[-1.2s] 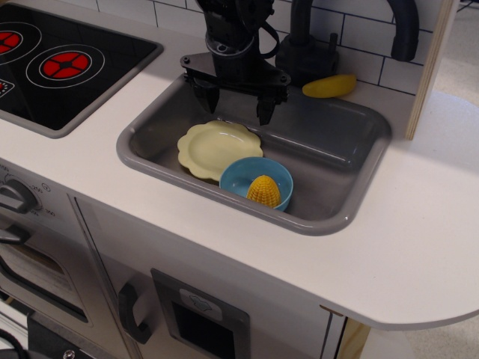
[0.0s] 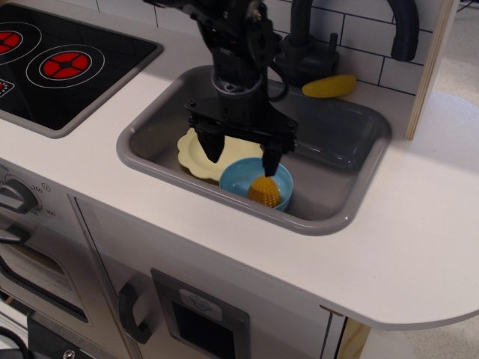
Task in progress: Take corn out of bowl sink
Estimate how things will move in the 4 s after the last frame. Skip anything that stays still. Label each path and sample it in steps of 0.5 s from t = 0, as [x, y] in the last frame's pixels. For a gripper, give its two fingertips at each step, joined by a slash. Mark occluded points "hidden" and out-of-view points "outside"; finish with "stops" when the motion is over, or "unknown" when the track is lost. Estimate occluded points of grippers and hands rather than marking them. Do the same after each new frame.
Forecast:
yellow toy corn: [263, 194] [263, 194] [257, 193] [252, 194] [266, 163] [293, 151] [313, 158] [312, 168] [312, 168]
black robot gripper: [214, 162]/[269, 176] [220, 172]/[274, 187] [227, 182]/[270, 196] [231, 188]/[264, 198] [248, 158]/[281, 165] [277, 146]/[310, 150] [299, 152]/[336, 156] [301, 157]/[347, 163] [298, 156]/[355, 163]

